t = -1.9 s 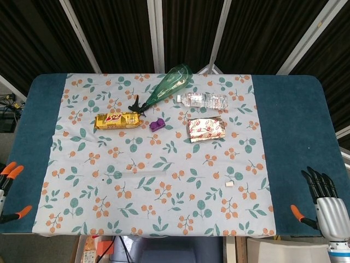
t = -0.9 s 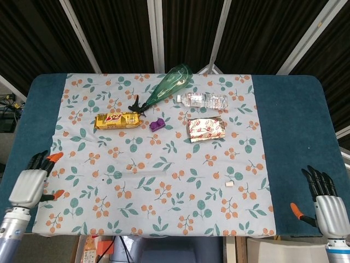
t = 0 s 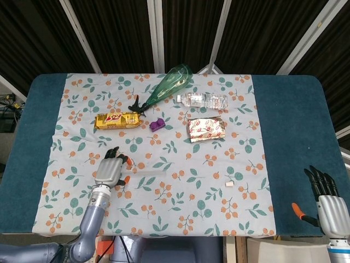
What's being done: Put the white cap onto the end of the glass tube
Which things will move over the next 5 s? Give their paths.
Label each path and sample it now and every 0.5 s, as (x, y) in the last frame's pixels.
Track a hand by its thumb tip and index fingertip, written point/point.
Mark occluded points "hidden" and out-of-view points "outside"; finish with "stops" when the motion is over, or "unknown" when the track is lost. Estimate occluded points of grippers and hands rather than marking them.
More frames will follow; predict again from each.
clear glass tube: (145, 173) (145, 173) (145, 173) (145, 173) (145, 173) (147, 169) (148, 163) (145, 158) (140, 155) (141, 151) (141, 152)
left robot hand: (129, 176)/(131, 164) (138, 175)/(139, 166) (141, 176)/(143, 168) (141, 176)/(142, 169) (141, 176)/(142, 170) (143, 172)/(143, 166) (144, 167)/(143, 161) (140, 162)/(138, 156) (134, 158)/(133, 152) (135, 155)/(135, 149) (136, 155)/(135, 149)
right robot hand: (293, 203)/(305, 169) (293, 203)/(305, 169) (293, 203)/(305, 169) (293, 203)/(305, 169) (293, 203)/(306, 169) (293, 203)/(306, 168) (293, 202)/(305, 168) (284, 196)/(294, 162) (262, 183)/(265, 154) (241, 178)/(236, 159) (237, 185)/(232, 170)

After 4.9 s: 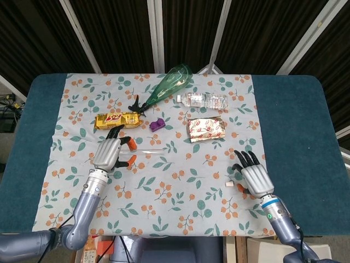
clear glass tube: (141, 152) (141, 151) (141, 150) (140, 150) (139, 150) (140, 149) (150, 149) (164, 149) (170, 148) (176, 149) (177, 150)
small white cap: (229, 184) (229, 184) (229, 184) (229, 184) (229, 184) (229, 182) (236, 164) (235, 147) (219, 142) (207, 141) (206, 141)
left robot hand: (136, 156)/(135, 149) (135, 154)/(135, 148) (135, 153)/(135, 147) (135, 153)/(133, 147) (133, 153)/(132, 147) (134, 152)/(133, 147) (146, 153)/(145, 148) (160, 153)/(158, 148) (165, 153)/(163, 148) (171, 153)/(168, 149) (172, 155)/(170, 150)
right robot hand: (238, 184)/(233, 169) (235, 186)/(231, 174) (233, 188)/(230, 178) (232, 187)/(230, 178) (231, 187)/(230, 180) (231, 185)/(230, 178) (237, 167)/(237, 160) (236, 150)/(236, 144) (221, 145)/(220, 139) (211, 144)/(208, 138) (209, 144)/(208, 138)

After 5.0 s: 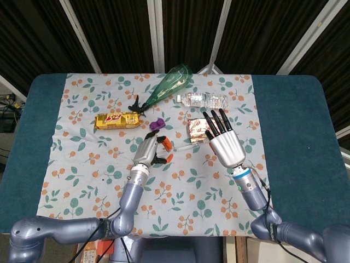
clear glass tube: (177, 150) (178, 148) (179, 150) (180, 150) (181, 151) (182, 151) (183, 151) (182, 152) (174, 160) (166, 165) (157, 166)
small white cap: (206, 141) (203, 142) (203, 143) (203, 145) (203, 146) (202, 147) (203, 147) (203, 146) (197, 159) (189, 165) (180, 170)
left robot hand: (172, 155)/(170, 150) (173, 153)/(171, 150) (174, 155)/(172, 151) (175, 156)/(172, 151) (176, 156)/(173, 152) (177, 157)/(174, 152) (178, 157)/(175, 153) (177, 157)/(174, 153) (171, 163)/(168, 158) (163, 168)/(161, 163) (150, 168)/(150, 160)
right robot hand: (209, 144)/(208, 138) (207, 145)/(205, 139) (207, 145)/(205, 139) (206, 147)/(204, 141) (206, 149)/(203, 142) (205, 150)/(202, 142) (206, 150)/(201, 139) (211, 150)/(200, 129) (220, 152)/(209, 131) (222, 151)/(213, 130) (224, 151)/(216, 129)

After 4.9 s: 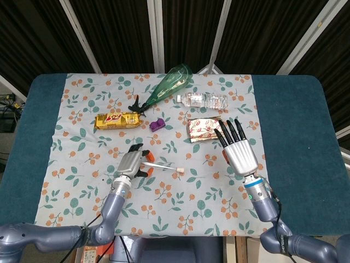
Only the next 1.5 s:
left robot hand: (153, 168)/(152, 162) (142, 168)/(142, 154) (110, 174)/(109, 146) (78, 190)/(75, 153)
right robot hand: (223, 151)/(214, 129) (227, 151)/(220, 127) (249, 167)/(252, 137) (271, 185)/(281, 151)

